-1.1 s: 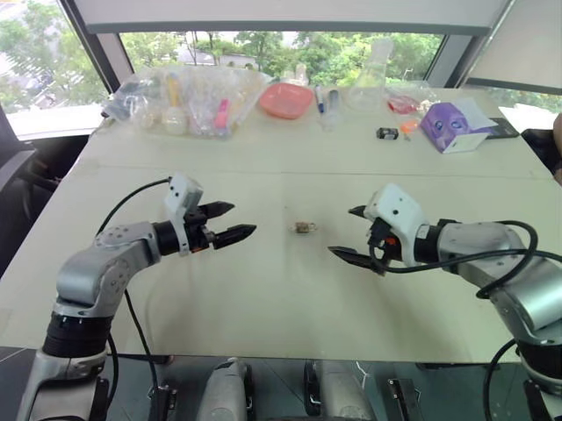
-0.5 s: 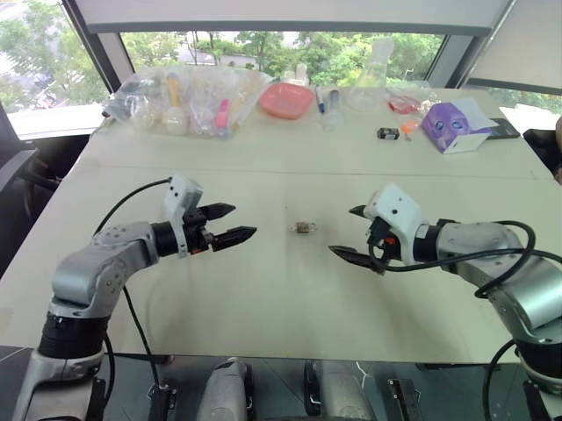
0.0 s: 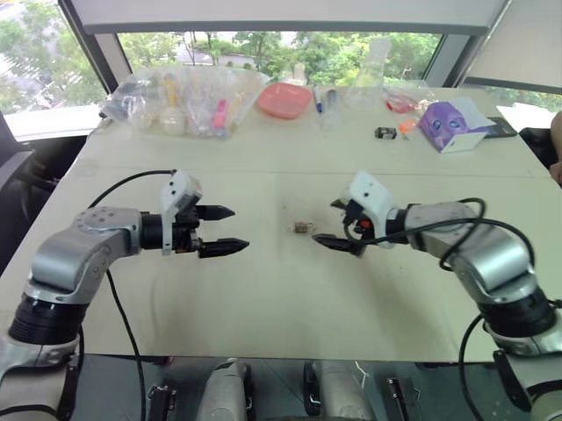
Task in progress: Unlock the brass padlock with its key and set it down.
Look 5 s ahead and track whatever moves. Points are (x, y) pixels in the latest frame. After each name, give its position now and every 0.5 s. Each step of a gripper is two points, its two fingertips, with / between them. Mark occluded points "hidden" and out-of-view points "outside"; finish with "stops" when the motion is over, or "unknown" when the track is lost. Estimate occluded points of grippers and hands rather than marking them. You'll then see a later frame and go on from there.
brass padlock with key: (302, 227) (299, 216) (295, 203) (292, 176) (291, 174) (292, 177) (292, 178) (292, 176) (290, 172) (289, 169) (289, 166)
left gripper: (235, 213)/(249, 243) (237, 207)/(251, 236) (241, 193)/(257, 217) (256, 171)/(270, 187) (273, 168)/(281, 176) (279, 173)/(281, 175) (277, 170)/(281, 178) (273, 164)/(280, 180) (283, 158)/(290, 175) (285, 163)/(291, 174) (284, 161)/(289, 170)
right gripper: (330, 204)/(311, 237) (311, 204)/(298, 227) (297, 195)/(291, 208) (288, 168)/(284, 180) (287, 165)/(283, 179) (288, 169)/(284, 182) (288, 170)/(284, 183) (289, 168)/(285, 181) (286, 164)/(284, 179) (286, 161)/(282, 184) (303, 146)/(287, 178)

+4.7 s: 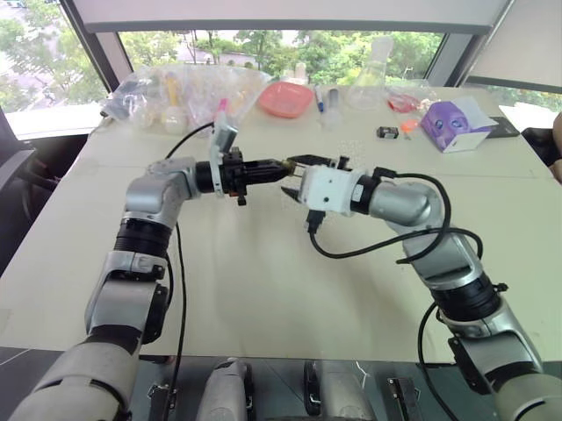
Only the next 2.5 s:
brass padlock with key: (290, 168) (288, 165) (286, 165) (287, 168) (301, 202) (313, 229)
left gripper: (285, 163)/(291, 172) (283, 160)/(289, 168) (280, 160)/(287, 168) (281, 161)/(288, 169) (299, 195)/(304, 200) (316, 221)/(322, 224)
right gripper: (286, 159)/(280, 187) (314, 138)/(291, 172) (332, 130)/(297, 167) (335, 153)/(305, 189) (346, 184)/(320, 222) (354, 211)/(331, 250)

